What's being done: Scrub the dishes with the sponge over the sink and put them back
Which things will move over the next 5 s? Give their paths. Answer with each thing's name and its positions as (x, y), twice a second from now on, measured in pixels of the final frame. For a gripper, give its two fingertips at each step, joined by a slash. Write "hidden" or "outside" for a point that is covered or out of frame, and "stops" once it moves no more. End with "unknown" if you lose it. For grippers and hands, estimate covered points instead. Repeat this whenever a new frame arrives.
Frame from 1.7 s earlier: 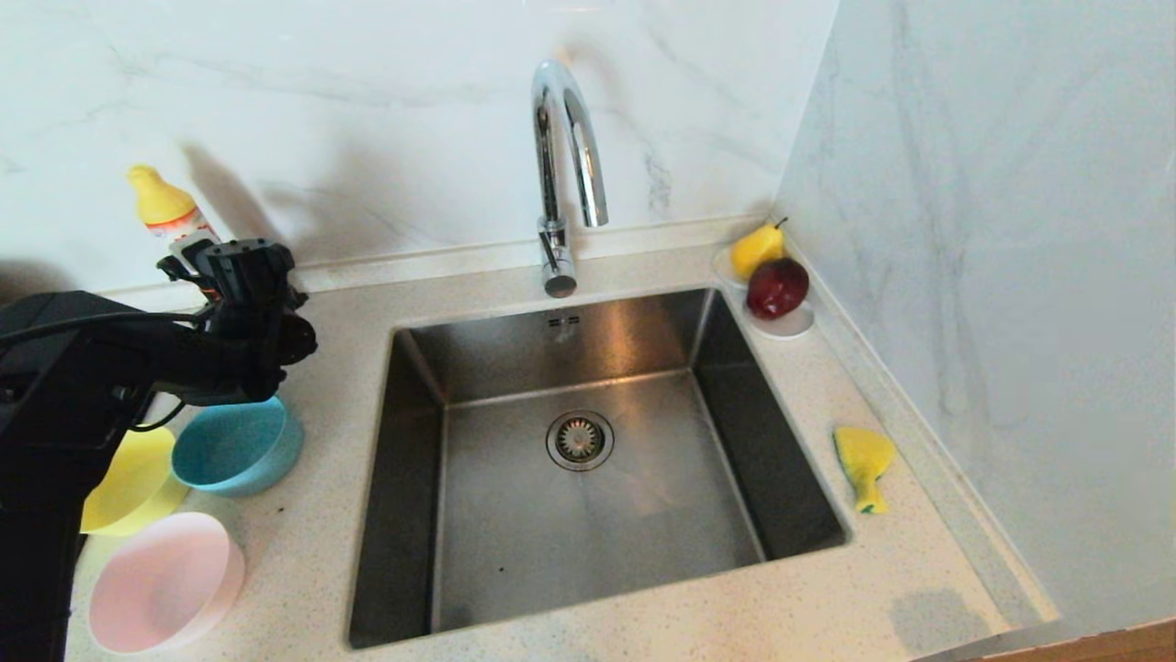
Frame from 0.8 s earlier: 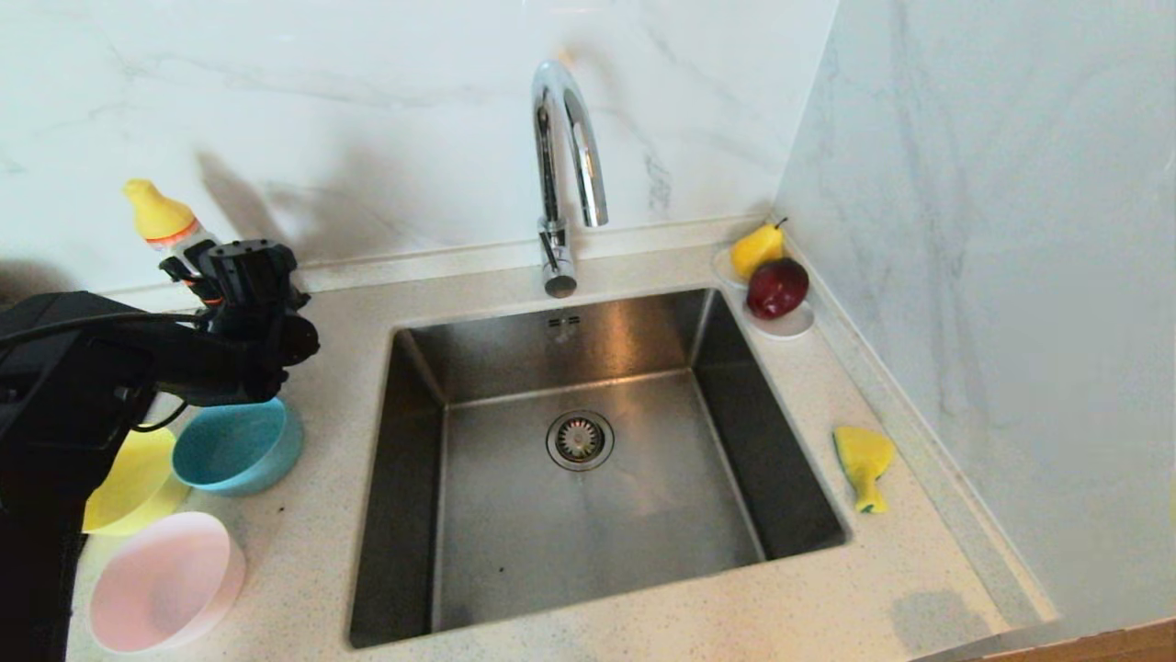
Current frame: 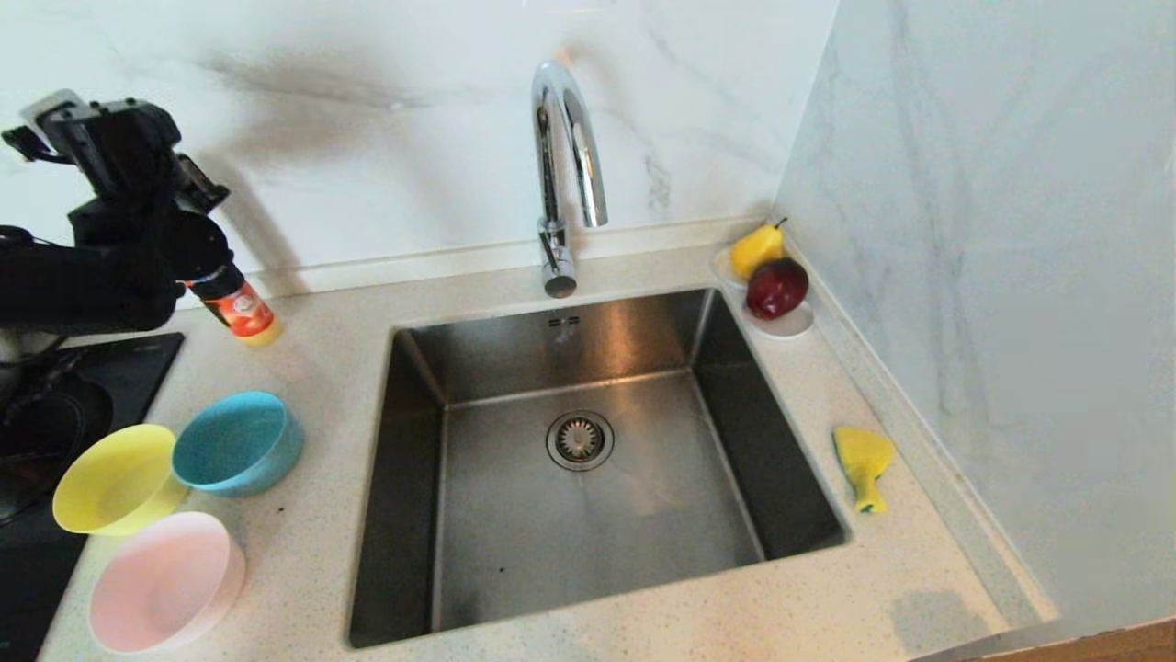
robot's left gripper: (105, 205)/(165, 174) outside (45, 246)/(47, 246) (48, 592)/(50, 592) outside outside stops

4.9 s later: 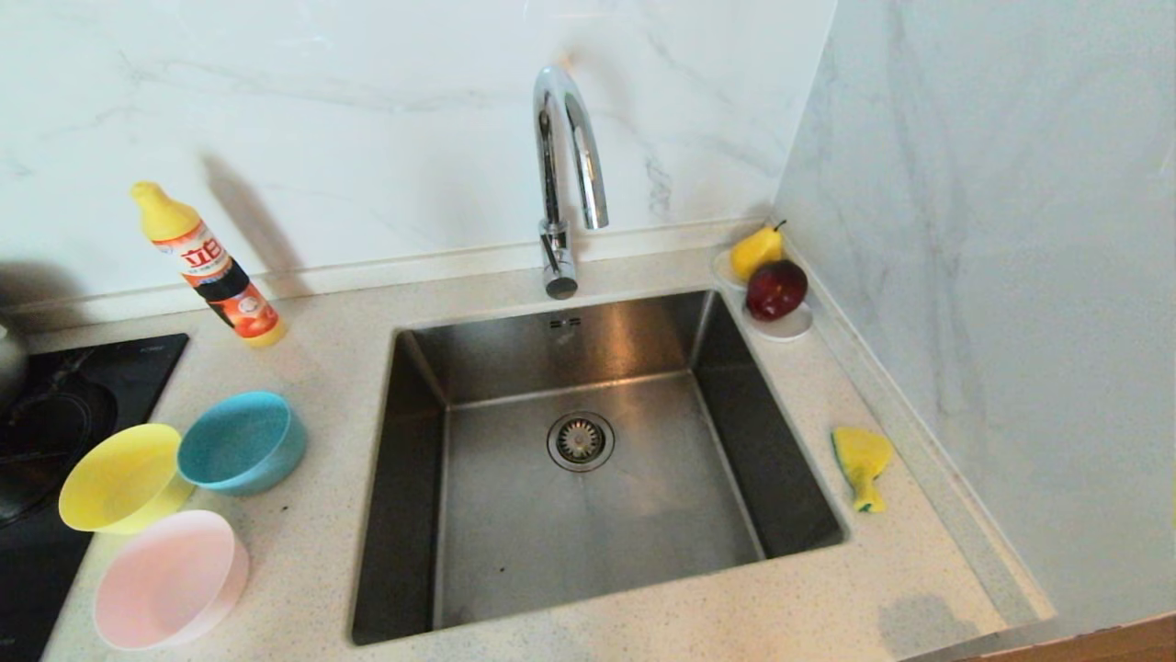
yellow and green sponge: (862, 465) (862, 465) (859, 463) (851, 459) (843, 454) (843, 451) stops
robot's right gripper: outside outside outside outside (1089, 509)/(1091, 508) (1052, 508)/(1054, 508) (1166, 579)/(1167, 577) outside (1152, 556)/(1151, 553) (994, 483)/(995, 481) (917, 464)/(918, 463)

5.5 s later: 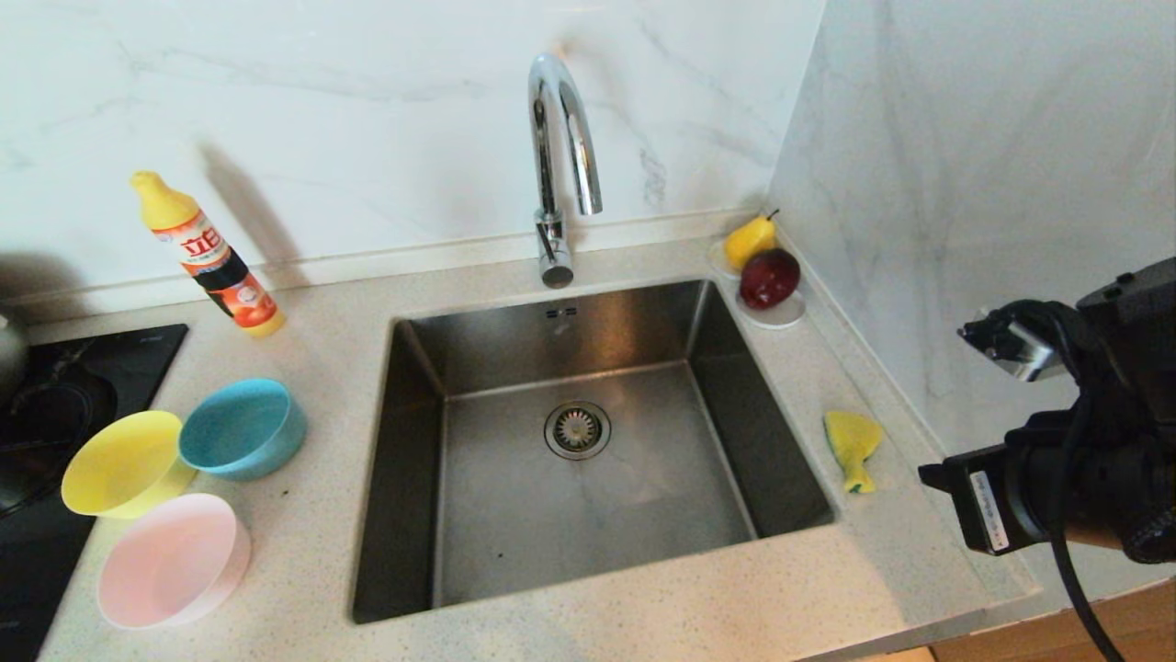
robot's right gripper: (912, 480)/(914, 480) (908, 514)/(910, 513) (876, 537)/(918, 534) (834, 553)/(923, 559) (797, 554)/(896, 570) (797, 550)/(899, 569) (788, 520)/(883, 535) (794, 485)/(885, 499) (787, 485)/(877, 499) (785, 474)/(873, 488) (787, 474)/(870, 487)

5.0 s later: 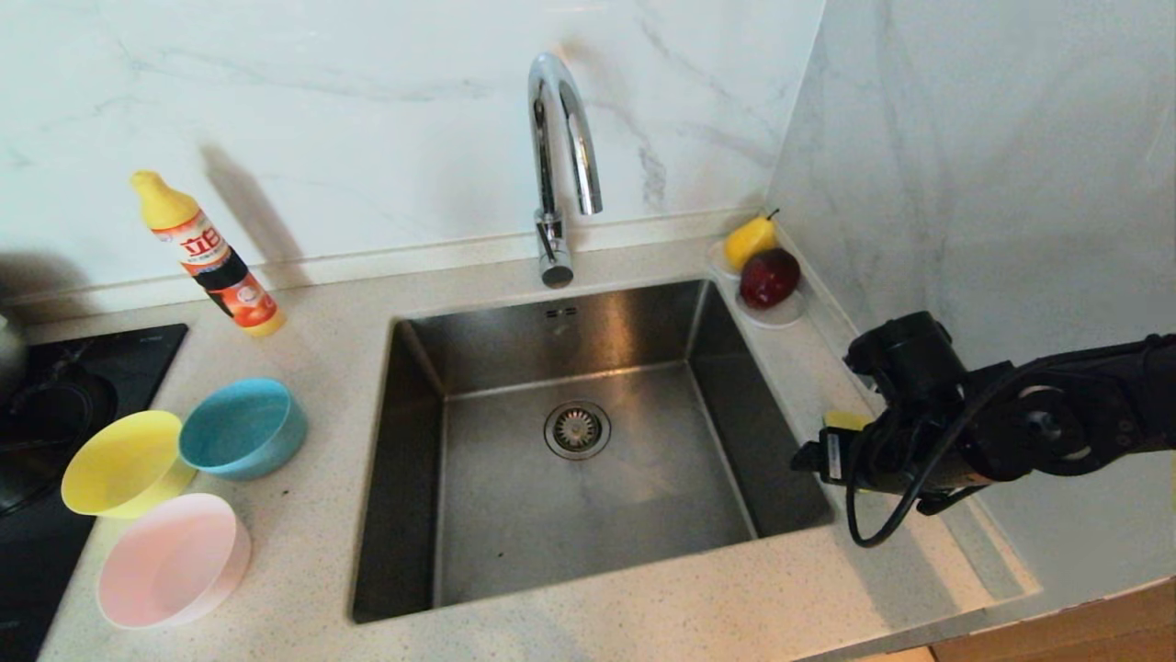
yellow and green sponge: (851, 447) (850, 447) (847, 447) (851, 462) (856, 476) (853, 524) (826, 543) (794, 547) (783, 535) (779, 524) (776, 515)
robot's right gripper: (787, 474)/(870, 487) (820, 470)/(842, 474) (835, 469)/(837, 469) (841, 467)/(843, 467) (849, 513)/(851, 512) (851, 580)/(852, 578) (830, 617)/(831, 614) (790, 599)/(792, 597) (780, 589)/(782, 587) (779, 571)/(780, 569) (774, 564)/(776, 562)

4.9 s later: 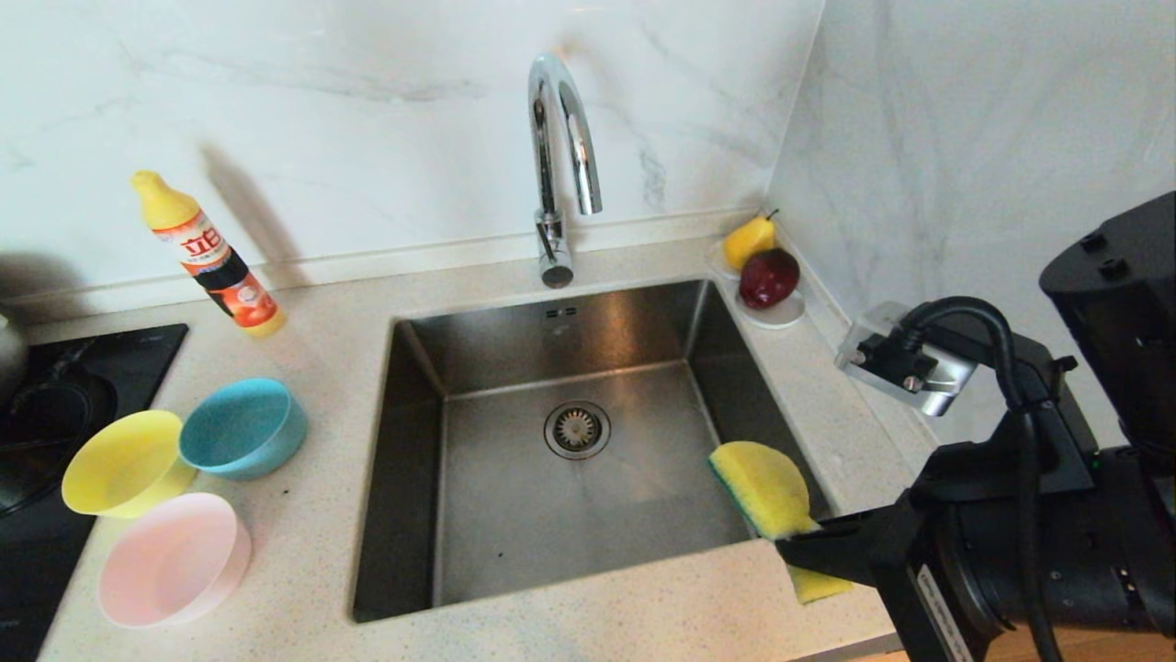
robot's left gripper: outside (206, 314)/(207, 313) (424, 257)/(425, 256) (493, 233)/(493, 232) (514, 223)/(514, 223) (524, 209)/(525, 209) (532, 221)/(533, 221) (534, 227)/(535, 226) (536, 234)/(537, 234) (529, 224)/(530, 223) (525, 200)/(526, 200)

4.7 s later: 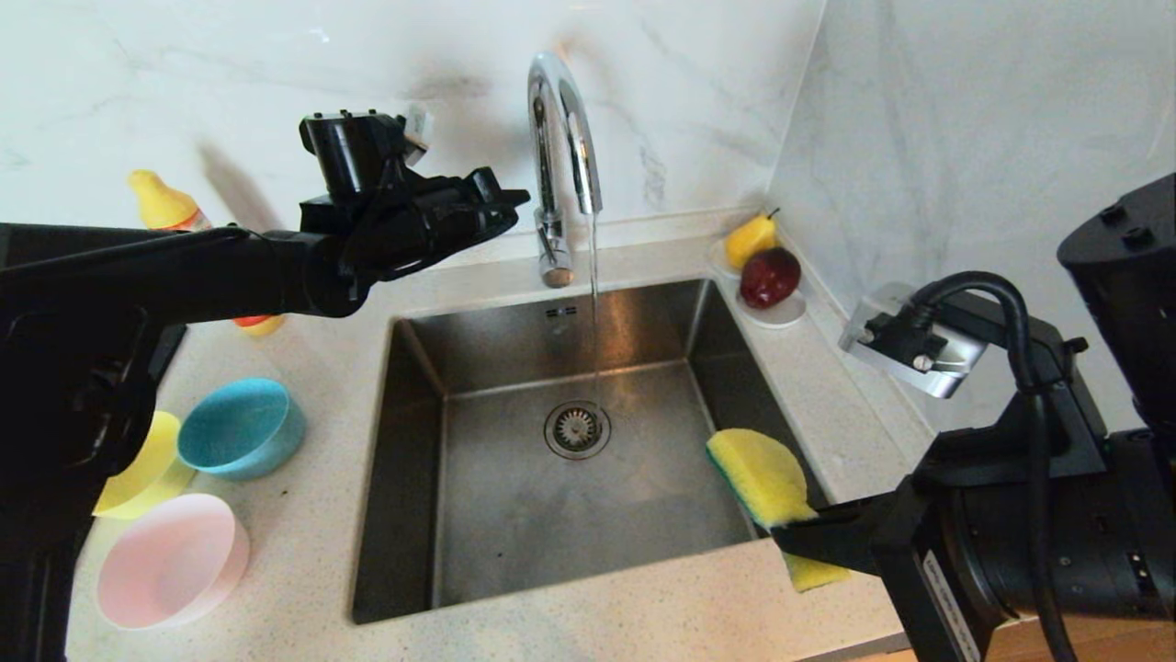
robot's left gripper: (523, 197)/(523, 197) (529, 201)/(530, 201) (553, 223)/(553, 223) (551, 245)/(552, 245) (529, 242)/(530, 241) (518, 237)/(519, 237) (486, 207)/(487, 206) (488, 214)/(489, 214) (496, 224)/(497, 224) (505, 230)/(505, 230) (507, 236)/(507, 235)

